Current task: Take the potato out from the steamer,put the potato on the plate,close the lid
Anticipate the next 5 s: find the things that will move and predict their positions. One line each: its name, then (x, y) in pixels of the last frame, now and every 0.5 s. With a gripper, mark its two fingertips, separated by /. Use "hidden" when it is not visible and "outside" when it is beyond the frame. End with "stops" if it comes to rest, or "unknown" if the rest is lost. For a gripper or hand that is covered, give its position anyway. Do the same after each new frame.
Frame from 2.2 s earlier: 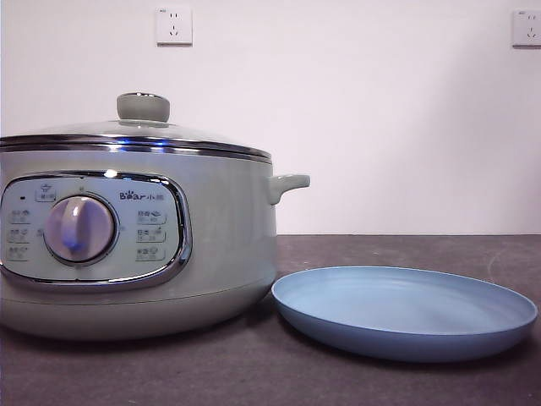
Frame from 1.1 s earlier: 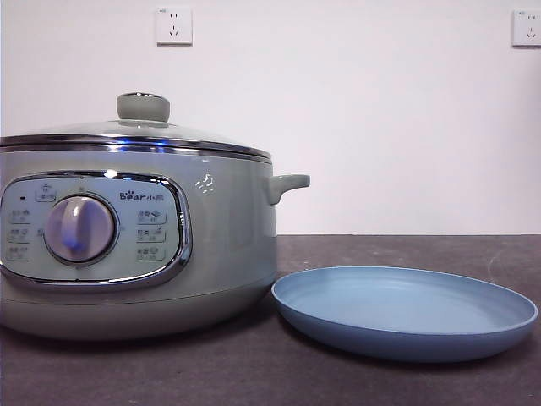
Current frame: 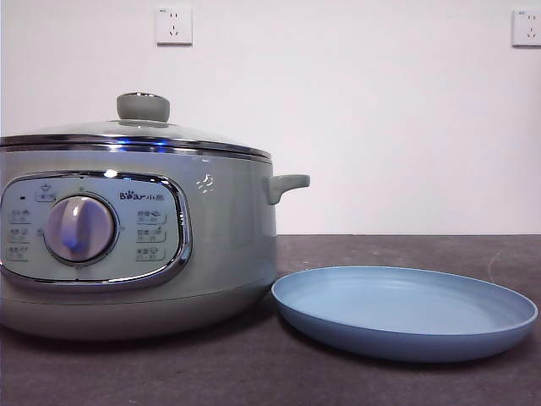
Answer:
glass steamer lid with knob: (137, 135) (137, 135) (137, 135) (137, 135) (134, 116) hidden hidden hidden hidden hidden hidden
left gripper: outside (122, 59)/(172, 31) (118, 108)/(174, 93) (123, 121)/(172, 115) (124, 92)/(169, 93) outside outside outside outside outside outside
right gripper: outside outside outside outside outside outside outside (156, 0)/(197, 33) (147, 86)/(199, 114) (133, 167)/(188, 189) (111, 186)/(155, 201)

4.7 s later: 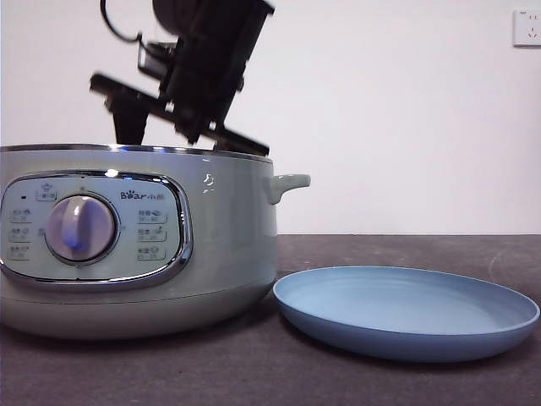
glass steamer lid with knob: hidden hidden hidden hidden hidden hidden hidden hidden (114, 49) (136, 94) (139, 135)
brown potato: hidden hidden (229, 15) (371, 8) (432, 140) (426, 243) (412, 284) (396, 287) stops
left gripper: outside outside outside outside outside outside outside outside (112, 21)/(156, 19) (131, 76)/(177, 72) (125, 120)/(174, 117)
right gripper: (128, 180)/(180, 200) (102, 186)/(142, 198) (209, 6)/(243, 27) outside (425, 140)/(474, 137) (416, 246)/(468, 247) (402, 276)/(461, 278) (391, 225)/(465, 237) (421, 26)/(491, 65) (451, 10)/(521, 44) (455, 12)/(518, 42)

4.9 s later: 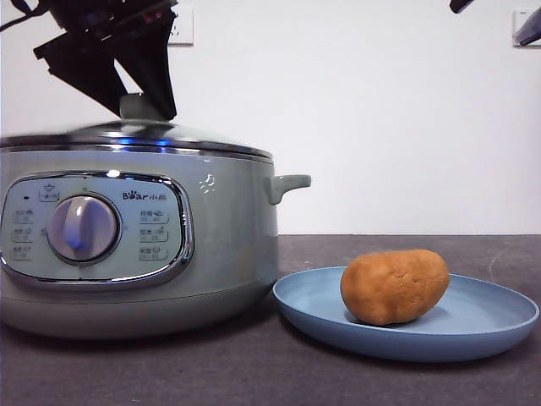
left gripper: (127, 119)/(172, 118) (120, 120)/(177, 116) (112, 53)/(170, 44) outside outside outside outside outside outside outside outside
right gripper: (455, 12)/(518, 42) (455, 12)/(517, 42) (456, 12)/(516, 42) (477, 7)/(529, 34) (497, 3)/(539, 25) outside outside outside outside outside outside

